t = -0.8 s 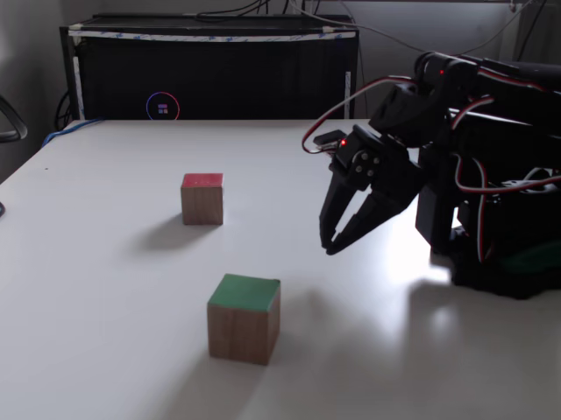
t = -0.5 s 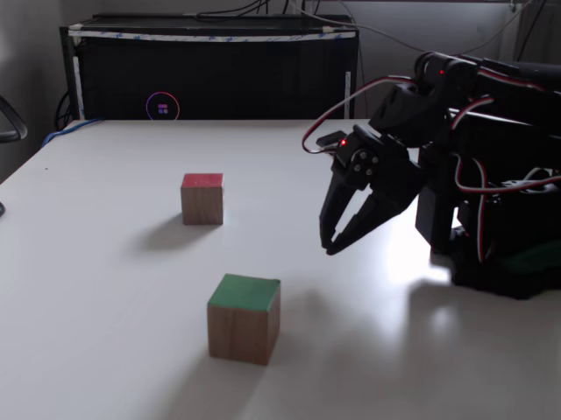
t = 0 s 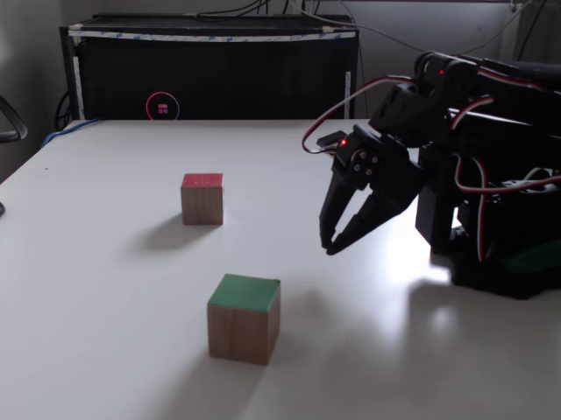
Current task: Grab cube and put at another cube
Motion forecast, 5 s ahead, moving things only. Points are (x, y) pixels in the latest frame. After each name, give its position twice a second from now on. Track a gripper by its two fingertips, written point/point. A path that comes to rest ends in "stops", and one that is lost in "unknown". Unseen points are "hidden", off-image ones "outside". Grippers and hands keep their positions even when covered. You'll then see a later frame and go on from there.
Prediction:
green-topped wooden cube: (244, 318) (244, 318) (244, 318) (244, 318) (244, 318) (244, 318) (244, 318) (242, 318) (231, 295) (210, 242) (190, 189)
gripper: (329, 253)/(329, 253) (316, 211)/(303, 202) (303, 226)/(257, 205) (292, 253)/(227, 235) (310, 262)/(232, 244) (298, 305)/(216, 291) (277, 328)/(201, 315) (273, 334)/(216, 324) (269, 325)/(219, 315) (233, 252)/(186, 237) (203, 195)/(163, 176)

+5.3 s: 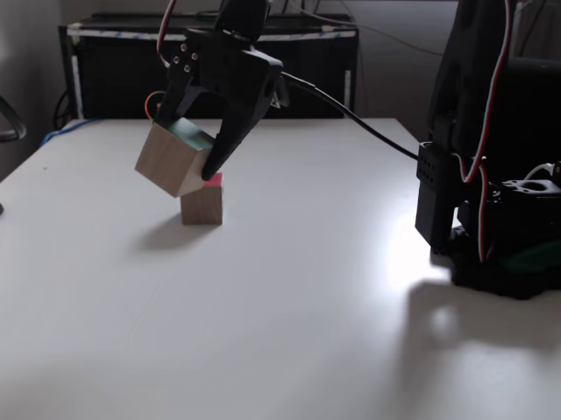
green-topped wooden cube: (177, 157) (191, 143) (204, 129) (207, 140) (198, 149) (203, 151) (205, 154) (205, 157) stops
gripper: (201, 181)/(163, 161) (205, 165)/(174, 147) (224, 149)/(196, 132) (224, 157)/(198, 142) (217, 165)/(192, 151) (222, 166)/(195, 153) (228, 162)/(190, 143) (247, 148)/(194, 125) (300, 207)/(233, 161) (309, 240)/(254, 198) (327, 246)/(327, 246)

